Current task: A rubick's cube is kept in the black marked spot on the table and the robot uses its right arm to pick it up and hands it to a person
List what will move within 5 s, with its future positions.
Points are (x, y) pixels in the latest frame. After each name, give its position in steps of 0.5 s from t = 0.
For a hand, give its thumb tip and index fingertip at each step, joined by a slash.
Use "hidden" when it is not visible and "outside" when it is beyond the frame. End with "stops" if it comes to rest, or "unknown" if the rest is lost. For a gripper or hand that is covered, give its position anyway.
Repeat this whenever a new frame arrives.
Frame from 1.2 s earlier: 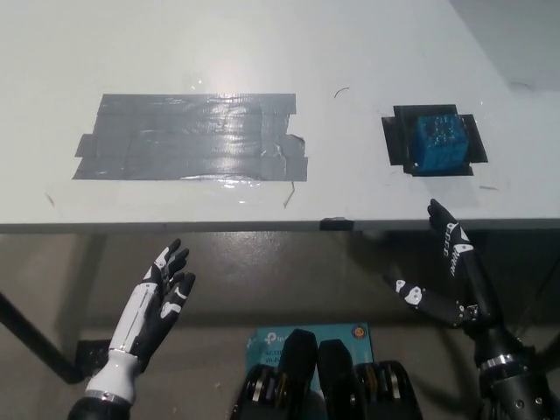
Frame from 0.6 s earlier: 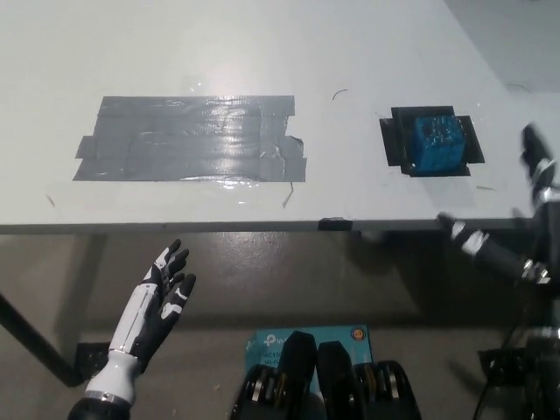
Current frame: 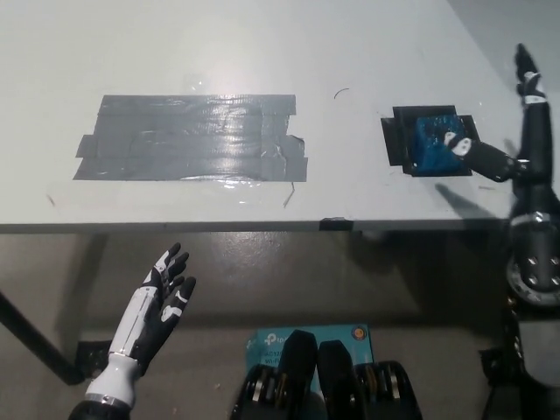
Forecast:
blue cube: (439, 144) (439, 144) (433, 142) (431, 140) (432, 137) (434, 129) (444, 108) (463, 28) (447, 10) (389, 23) (362, 26)
left robot hand: (193, 278)/(178, 244) (193, 278)/(179, 243) (195, 278)/(182, 242) (196, 275)/(183, 239) (196, 271)/(183, 236) (195, 270)/(184, 234) (196, 269)/(184, 234) (195, 269)/(184, 234) (196, 268)/(184, 234) (198, 269)/(184, 234) (202, 267)/(185, 229)
right robot hand: (438, 133)/(521, 45) (401, 136)/(458, 73) (394, 145)/(449, 89) (397, 145)/(448, 94) (404, 136)/(444, 95) (411, 123)/(437, 95) (424, 101)/(458, 66) (443, 20)/(497, 0) (423, 3)/(480, 0) (363, 17)/(407, 0) (336, 21)/(376, 0)
human hand: outside outside outside outside outside outside outside outside (285, 50)/(308, 113) (297, 75)/(330, 131) (301, 55)/(333, 107)

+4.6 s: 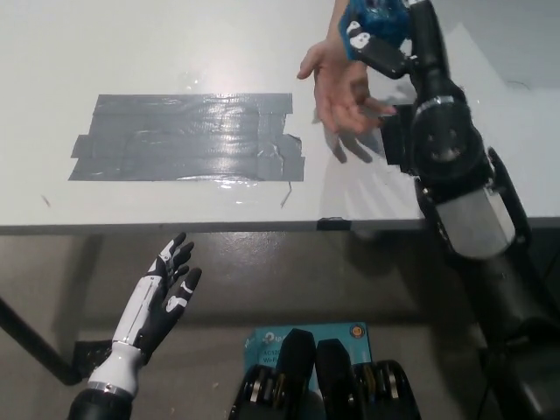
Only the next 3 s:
blue cube: (376, 25) (359, 26) (361, 70) (320, 51) hidden hidden hidden
left robot hand: (199, 269)/(185, 234) (203, 266)/(185, 228) (206, 262)/(186, 224) (207, 263)/(186, 223) (207, 265)/(186, 226) (205, 266)/(186, 229) (204, 283)/(185, 246)
right robot hand: (350, 20)/(392, 0) (333, 21)/(372, 0) (335, 64)/(365, 27) (313, 94)/(354, 32) (316, 42)/(378, 0) (356, 139)/(403, 60) (431, 229)/(476, 157)
human hand: (299, 76)/(333, 131) (301, 50)/(333, 101) (330, 58)/(333, 105) (294, 40)/(295, 85) outside outside outside

